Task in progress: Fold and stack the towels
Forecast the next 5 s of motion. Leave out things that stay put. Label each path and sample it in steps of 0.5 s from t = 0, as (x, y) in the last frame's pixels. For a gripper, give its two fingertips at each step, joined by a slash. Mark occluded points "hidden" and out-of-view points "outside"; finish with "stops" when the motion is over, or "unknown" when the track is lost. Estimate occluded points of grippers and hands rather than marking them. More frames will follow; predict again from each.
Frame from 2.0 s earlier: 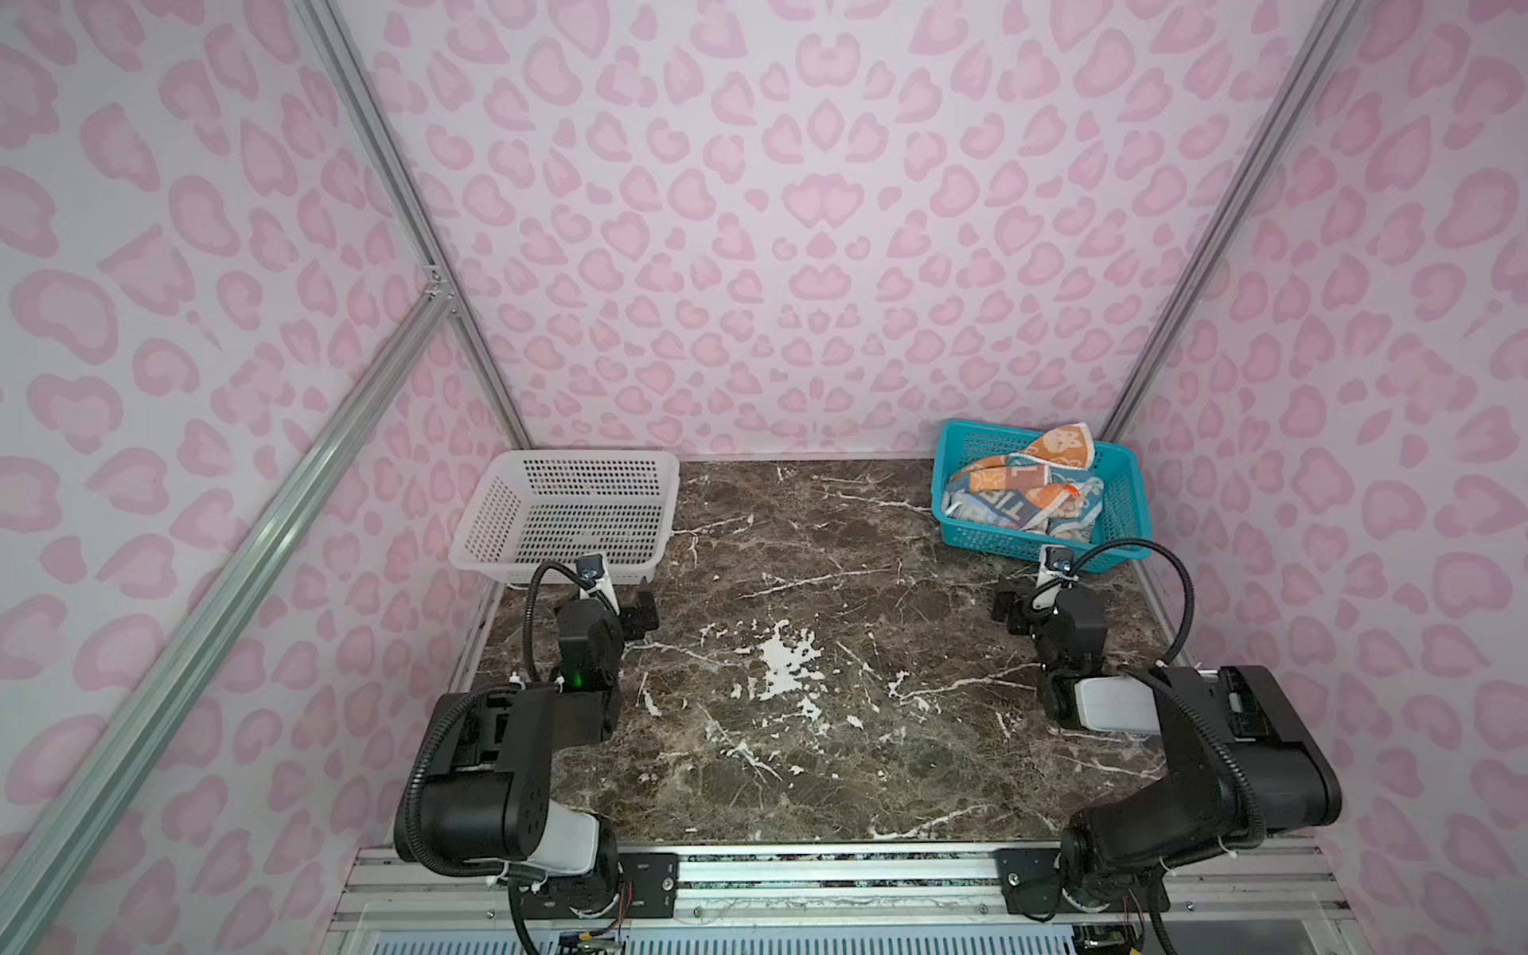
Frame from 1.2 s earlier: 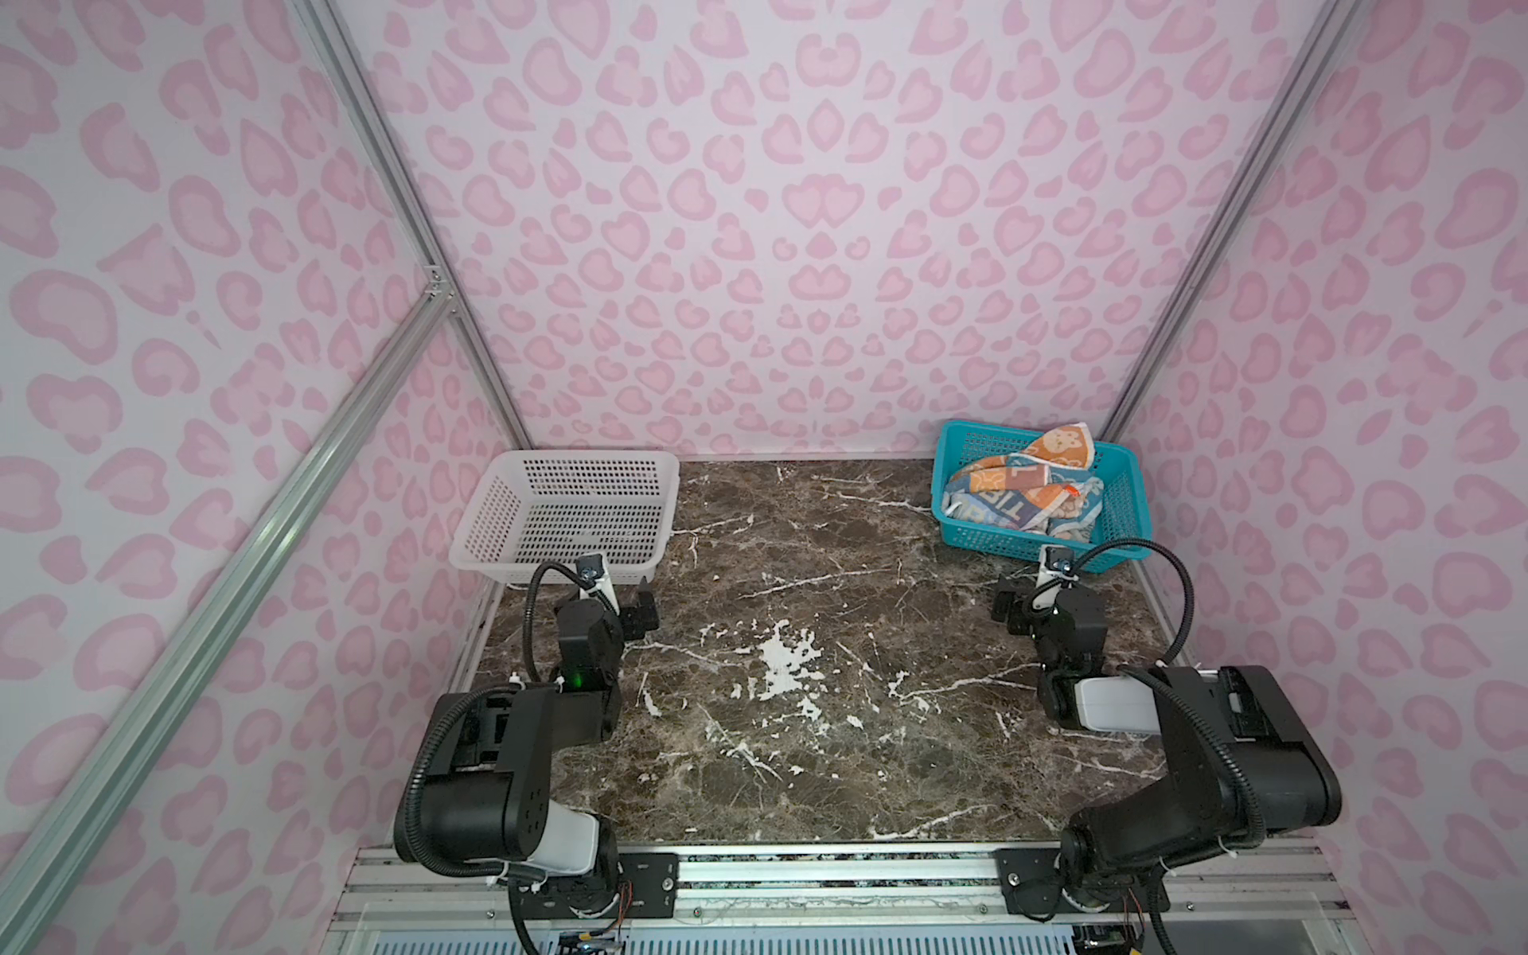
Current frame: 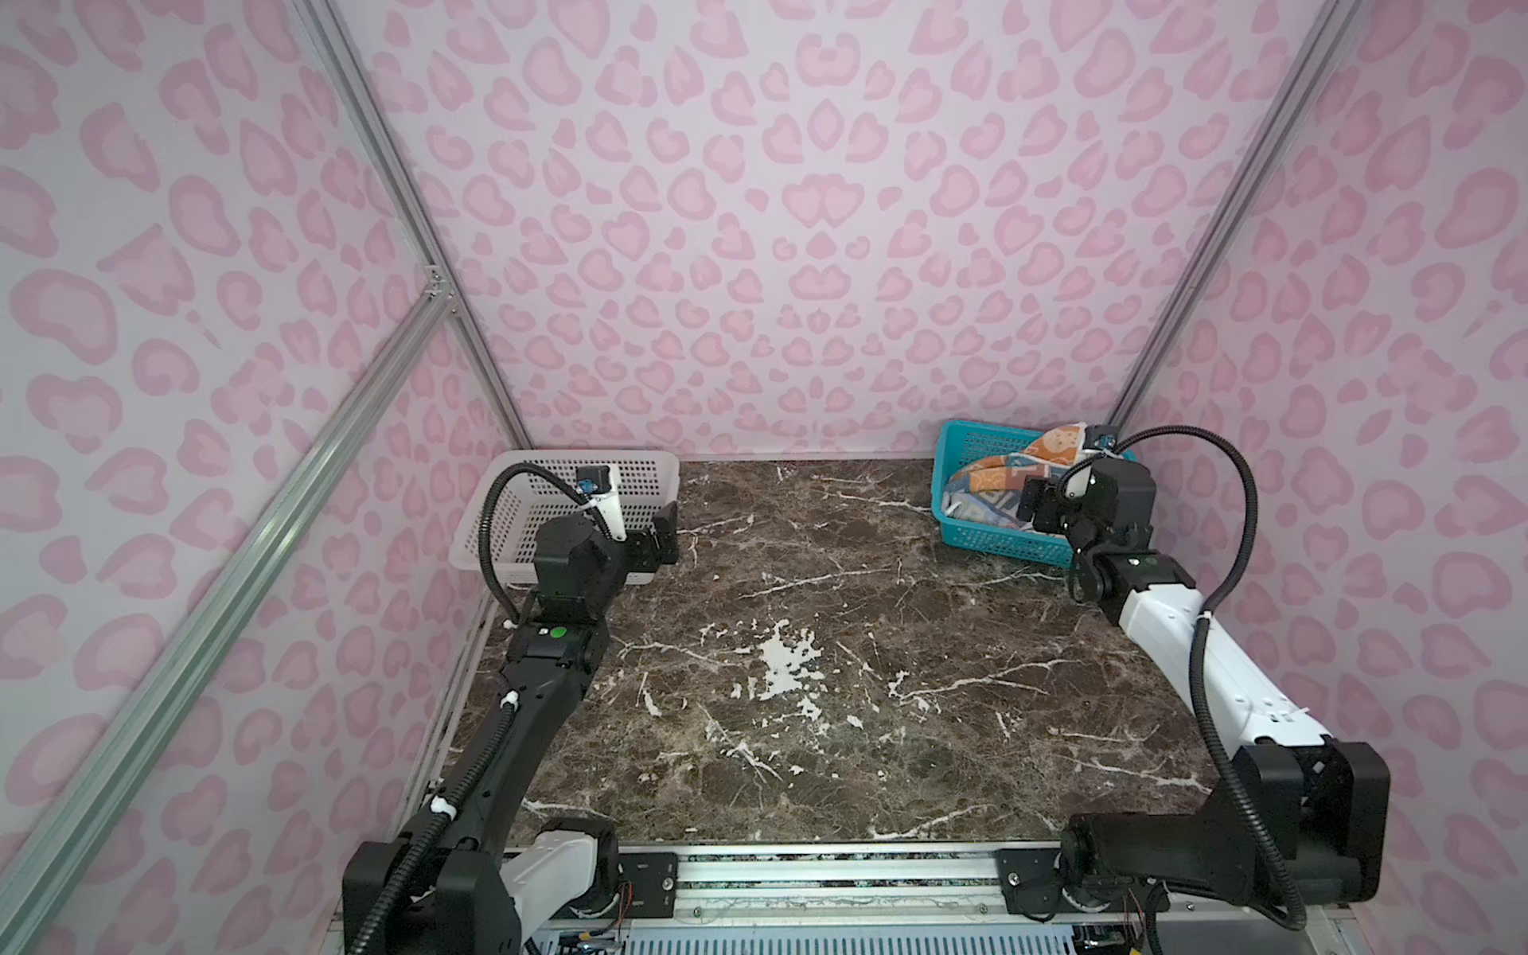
robot's left gripper: (609, 505)/(669, 506) (658, 520)/(714, 530) (685, 529)/(738, 537) (699, 531)/(752, 539) (703, 526)/(755, 533) (712, 507)/(764, 516) (721, 511)/(771, 519) stops
robot's right gripper: (1027, 480)/(1091, 487) (1035, 497)/(1087, 512) (1028, 511)/(1066, 527) (1022, 518)/(1042, 528) (1037, 506)/(1038, 507) (1060, 452)/(1062, 452) (1040, 457)/(1042, 457) (1028, 459)/(1054, 468) (1009, 499)/(1040, 507) (1027, 498)/(1062, 507) (1038, 515)/(1071, 524)

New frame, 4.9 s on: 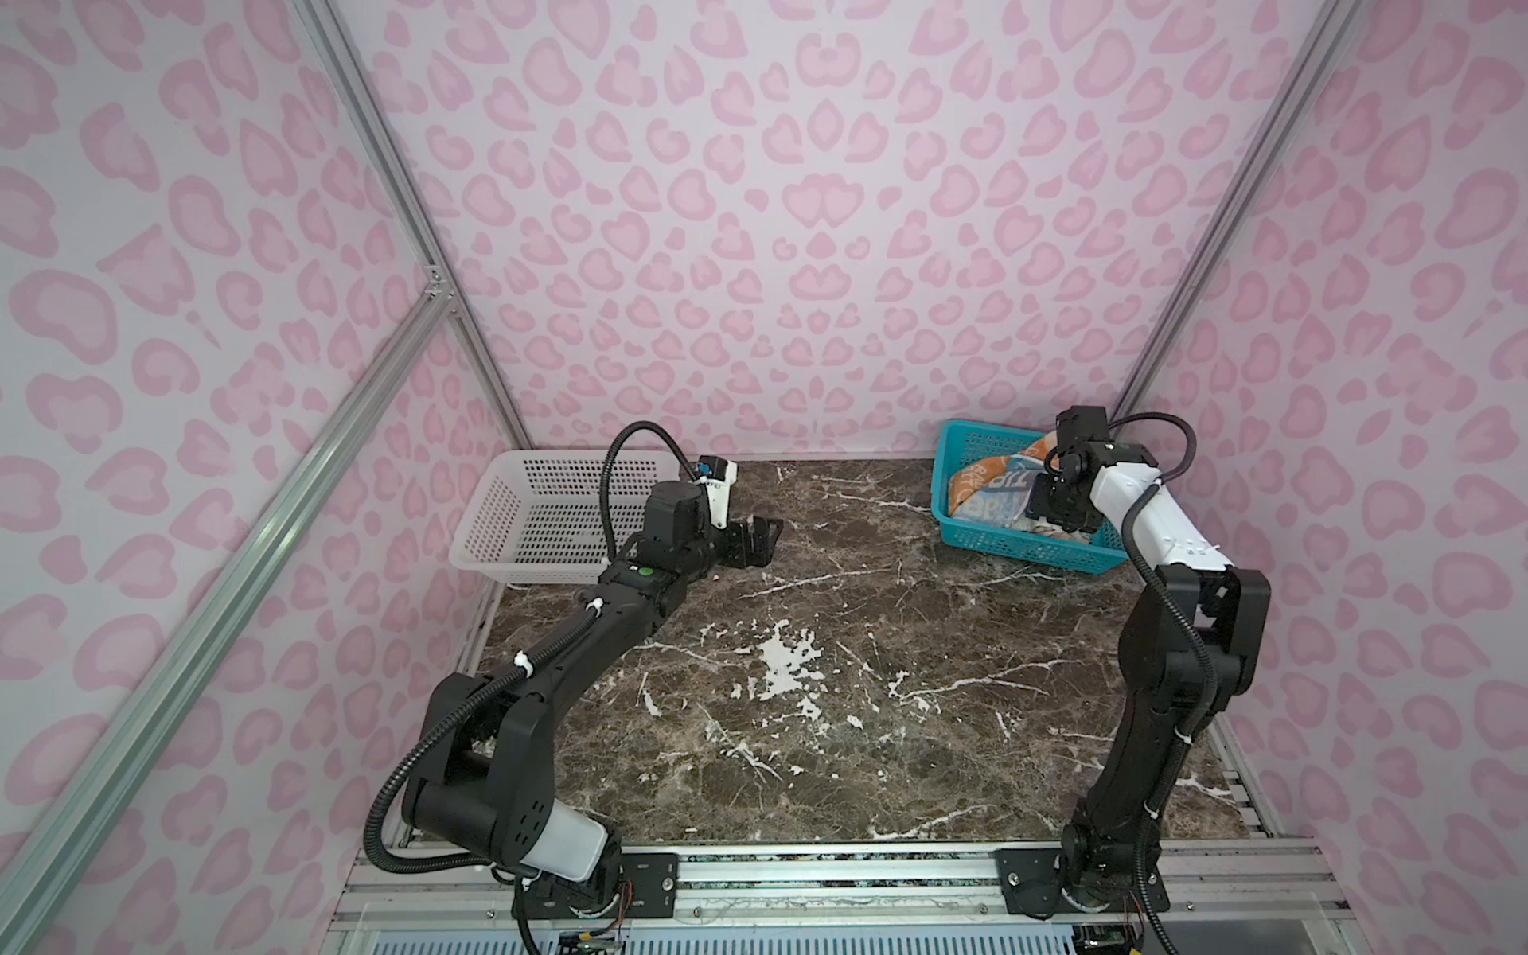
striped RABBIT towel: (1027, 499) (1029, 497) (1039, 492) (1062, 469) (1039, 450) (901, 495) (858, 613) (866, 646) (874, 643) stops
robot's left gripper: (732, 515)/(780, 522) (733, 516)/(782, 523) (735, 513)/(783, 520) (737, 511)/(785, 519) (738, 505)/(786, 514) (725, 485)/(776, 503) (719, 520)/(770, 537) (722, 533)/(772, 546) (706, 538)/(755, 564) (695, 562)/(735, 603) (700, 571)/(737, 614)
robot's right gripper: (1037, 513)/(1073, 521) (1047, 516)/(1054, 520) (1073, 455)/(1075, 455) (1110, 375)/(1112, 376) (1067, 322)/(1069, 322) (953, 343)/(955, 342) (912, 521)/(914, 521) (928, 531)/(969, 524) (855, 663)/(883, 641) (829, 755)/(852, 726) (855, 751)/(863, 740)

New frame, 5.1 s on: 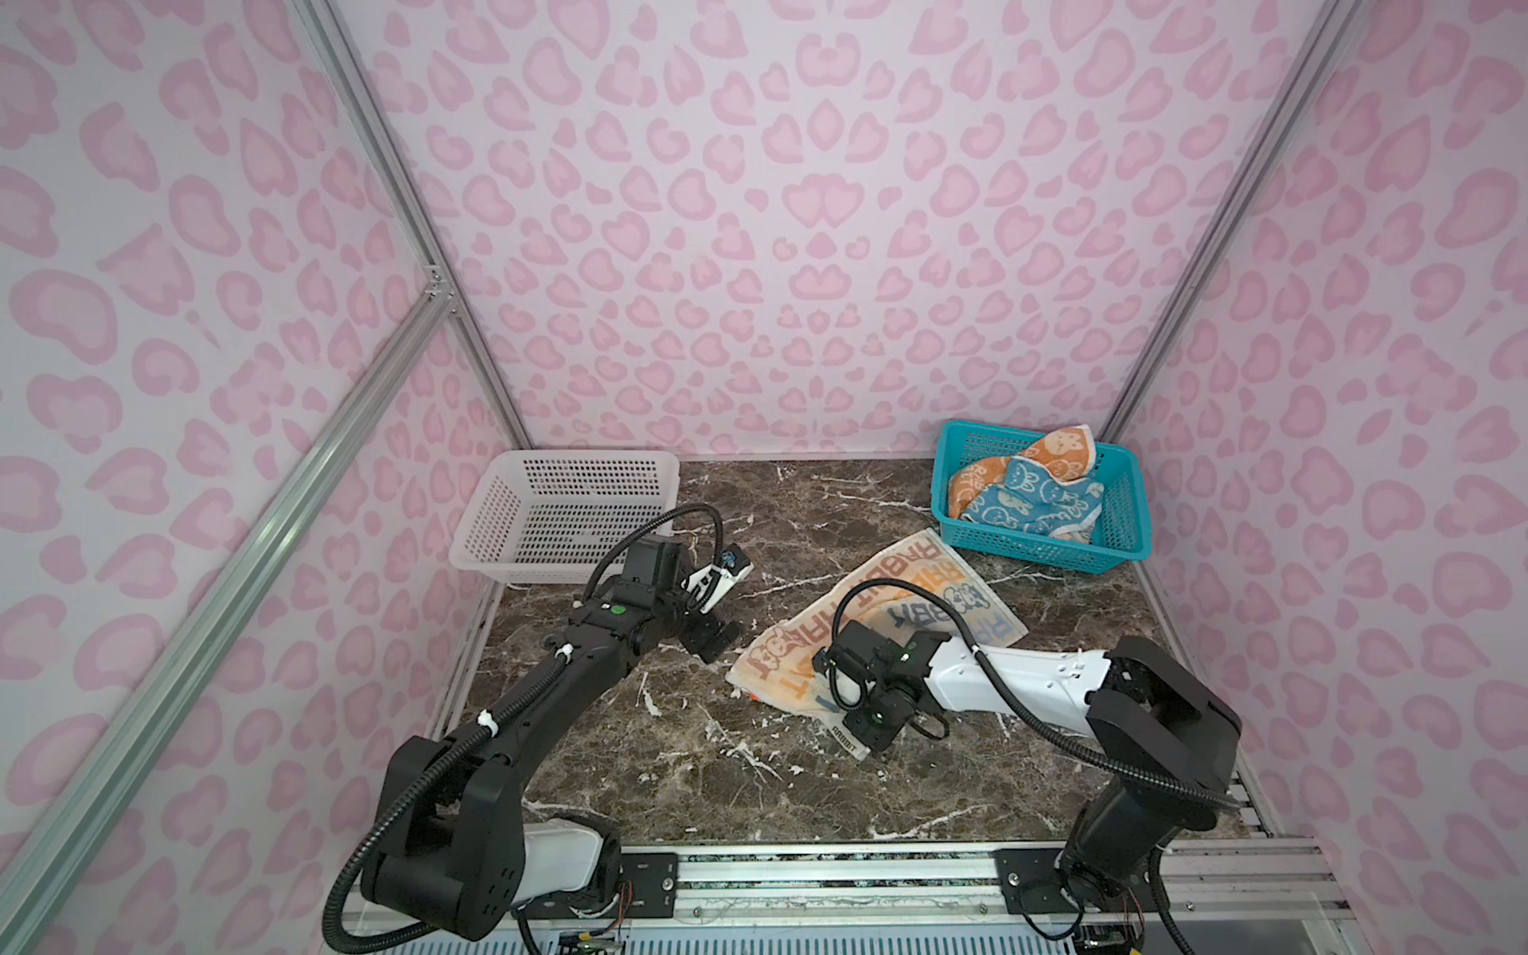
striped RABBIT towel: (876, 635) (883, 635) (888, 635) (890, 634) (893, 633) (895, 631) (893, 615) (862, 589) (831, 594) (835, 617) (838, 598)
robot's left gripper: (707, 580)/(743, 624) (746, 616)/(771, 668) (764, 653)/(776, 713) (775, 669)/(780, 709) (782, 677)/(785, 697) (785, 685)/(785, 686) (782, 621)/(782, 622) (763, 531)/(763, 532) (742, 533)/(743, 534) (766, 502)/(767, 503) (777, 480)/(777, 481)
robot's right gripper: (864, 734)/(872, 723) (901, 687)/(913, 675) (906, 685)/(922, 666) (917, 718)/(927, 692) (916, 730)/(922, 706) (917, 711)/(917, 709) (911, 638)/(912, 637) (921, 531)/(922, 529) (939, 528)/(941, 526) (945, 458)/(946, 456) (908, 462)/(909, 461)

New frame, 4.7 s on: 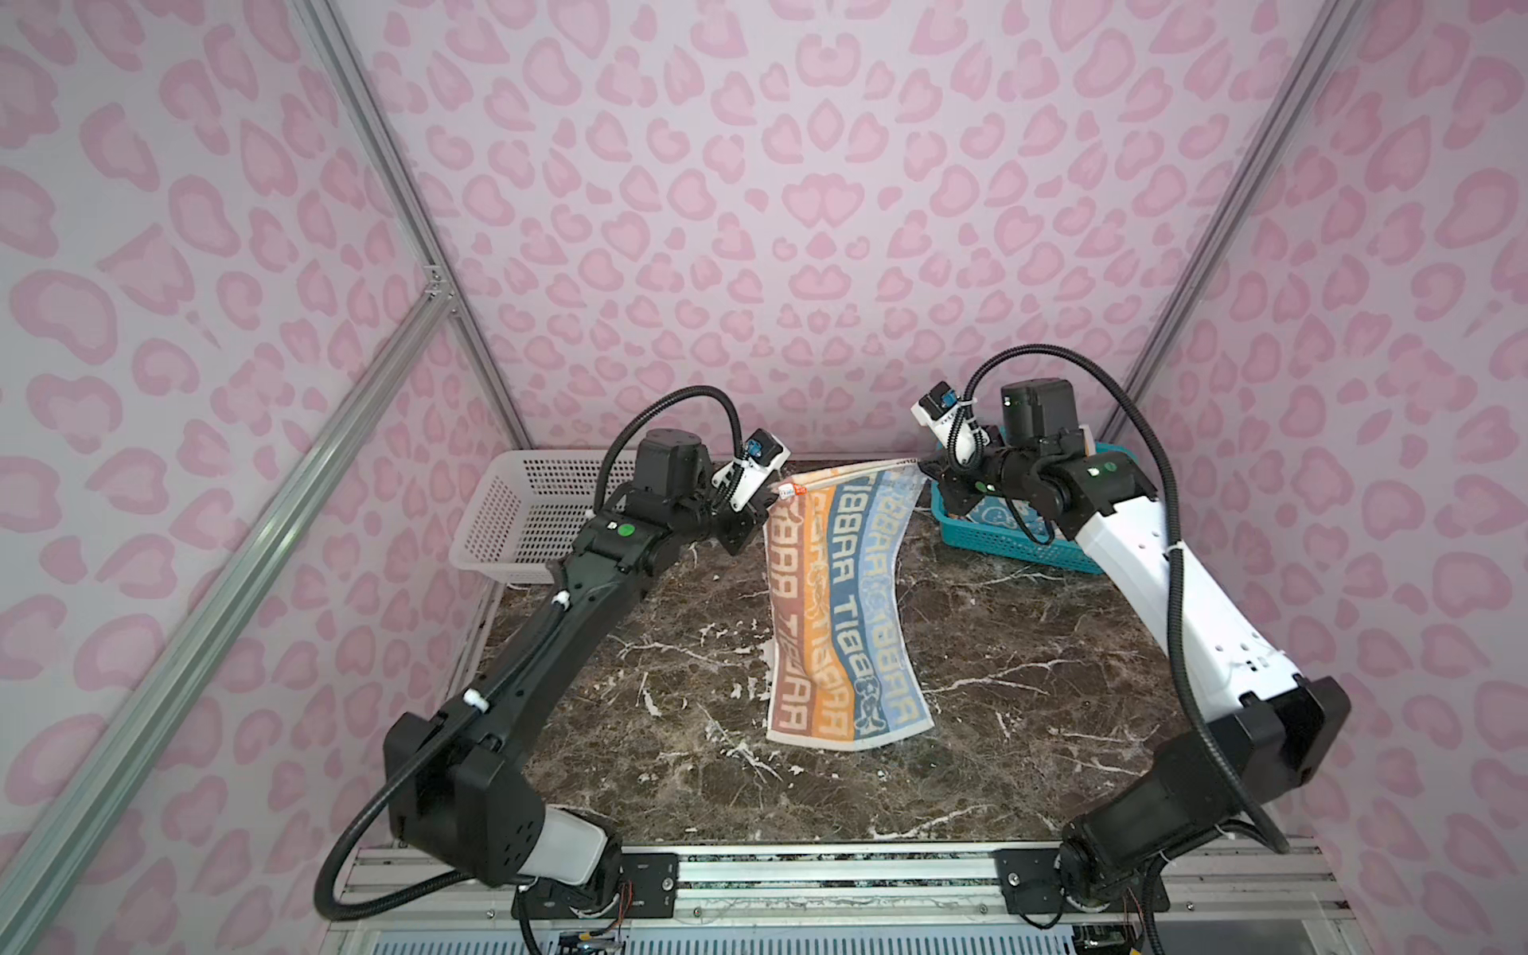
striped RABBIT towel: (843, 606) (836, 601) (836, 626) (836, 646) stops
robot's left gripper: (771, 495)/(771, 495) (775, 485)/(776, 486) (771, 549)/(771, 549) (779, 620)/(780, 620) (780, 647)/(781, 648) (779, 679)/(784, 689) (765, 645)/(782, 664) (774, 612)/(782, 613) (758, 605)/(758, 605) (752, 586)/(758, 587) (779, 619)/(785, 619)
robot's right gripper: (923, 465)/(924, 464) (900, 469)/(901, 468) (898, 565)/(899, 564) (899, 619)/(899, 617) (904, 645)/(904, 644) (906, 687)/(909, 675) (900, 669)/(908, 657) (884, 693)/(890, 690) (888, 696)/(890, 695) (882, 702)/(890, 697) (876, 671)/(882, 669)

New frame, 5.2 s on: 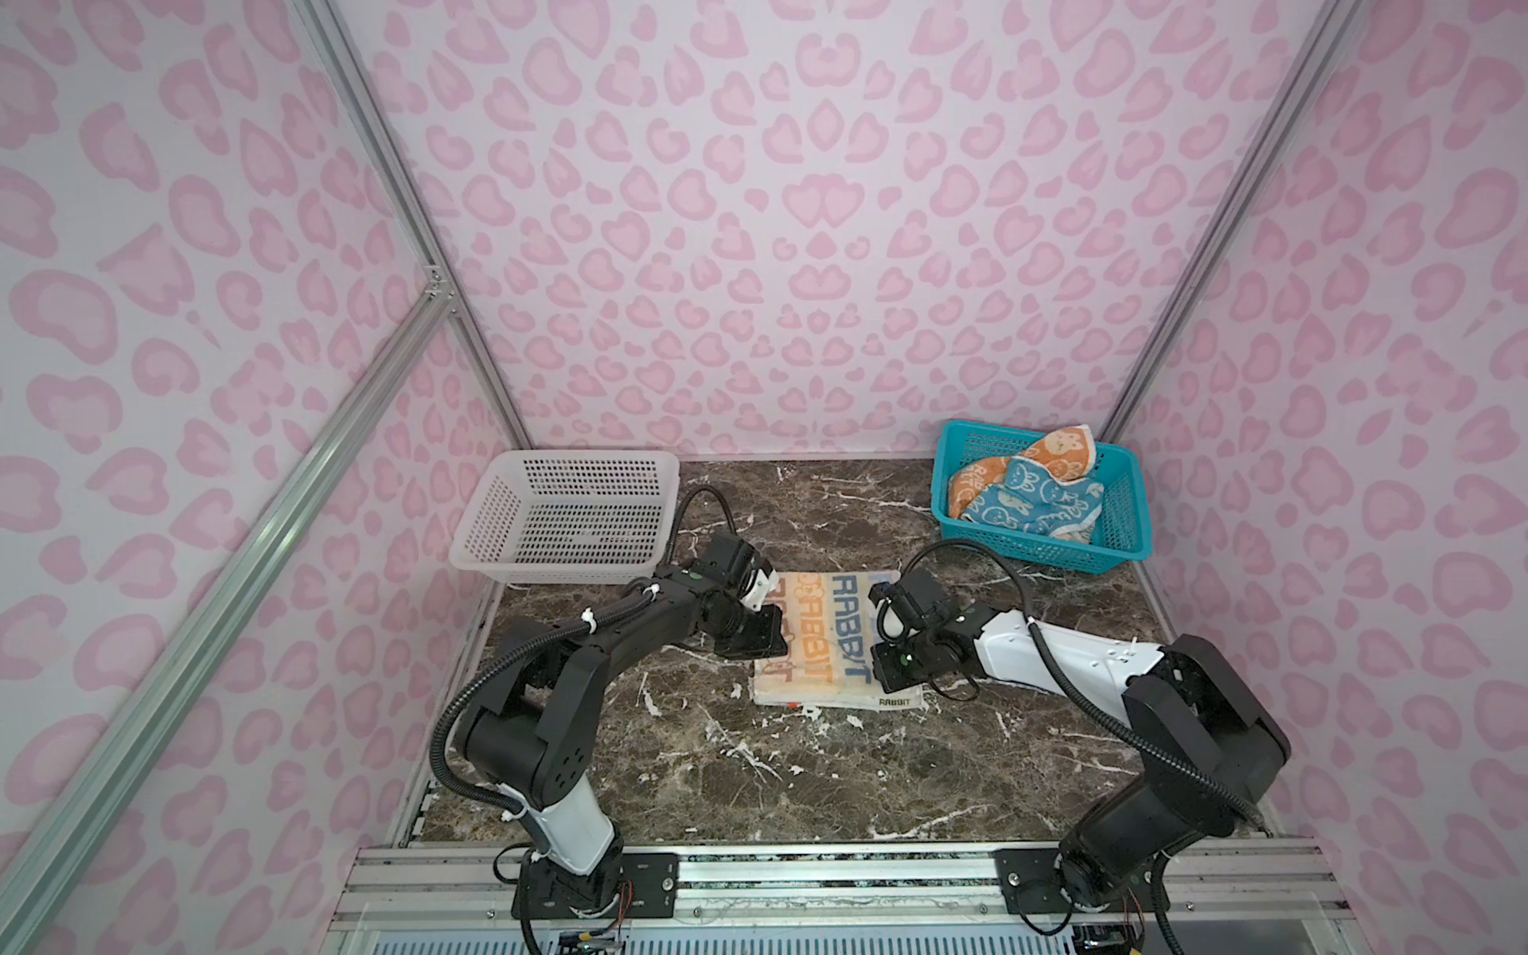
robot's left gripper: (785, 647)/(788, 647) (767, 655)/(769, 655) (760, 641)/(776, 640) (749, 684)/(774, 679) (760, 686)/(770, 684) (767, 682)/(771, 681) (762, 704)/(766, 703) (752, 706)/(763, 705) (754, 653)/(774, 651) (781, 639)/(787, 638) (772, 631)/(776, 630)
robot's right gripper: (875, 675)/(881, 673) (892, 685)/(897, 684) (886, 673)/(897, 670) (893, 692)/(918, 690) (899, 698)/(917, 698) (908, 694)/(910, 694) (909, 701)/(916, 701) (909, 703)/(919, 702) (878, 677)/(888, 674) (839, 686)/(844, 685) (838, 694)/(847, 692)

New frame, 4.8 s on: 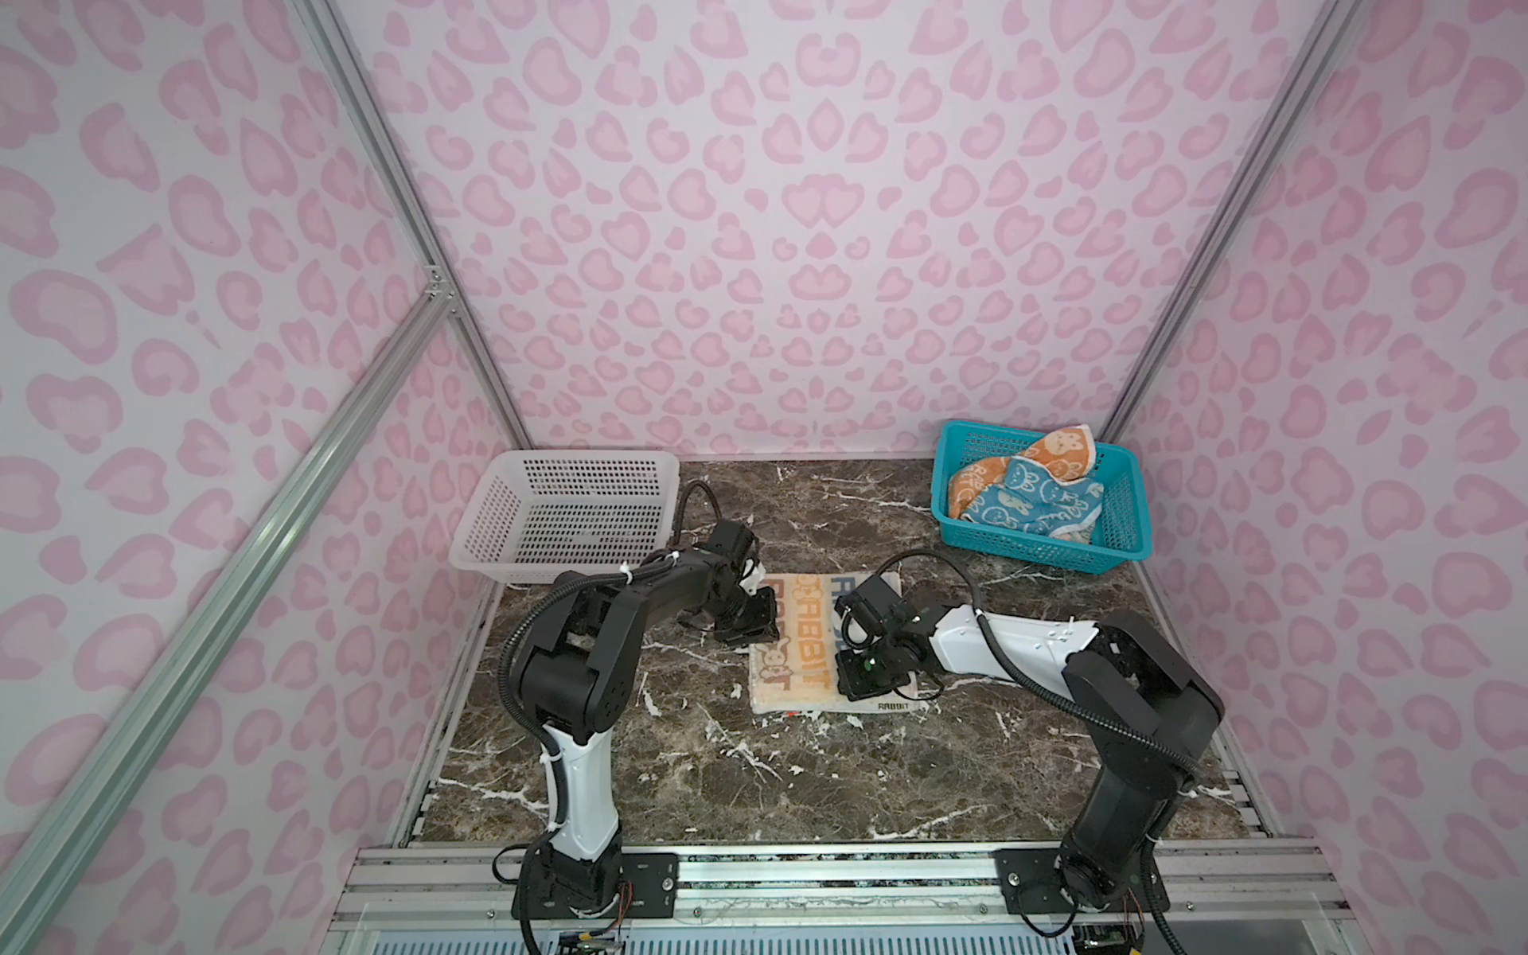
robot's left gripper: (774, 635)/(778, 634) (765, 623)/(772, 621) (777, 663)/(782, 661) (754, 683)/(762, 681) (739, 592)/(763, 589) (735, 572)/(758, 569) (735, 569)/(756, 566) (745, 567)/(761, 564) (755, 570)/(755, 570) (755, 557)/(755, 557) (760, 575)/(760, 575)
robot's right gripper: (840, 691)/(847, 689) (839, 699)/(848, 696) (856, 669)/(860, 668) (874, 673)/(878, 672) (877, 601)/(895, 600) (874, 566)/(893, 567) (877, 567)/(895, 569) (878, 576)/(897, 578) (884, 575)/(885, 575) (889, 564)/(891, 564) (895, 577)/(897, 577)

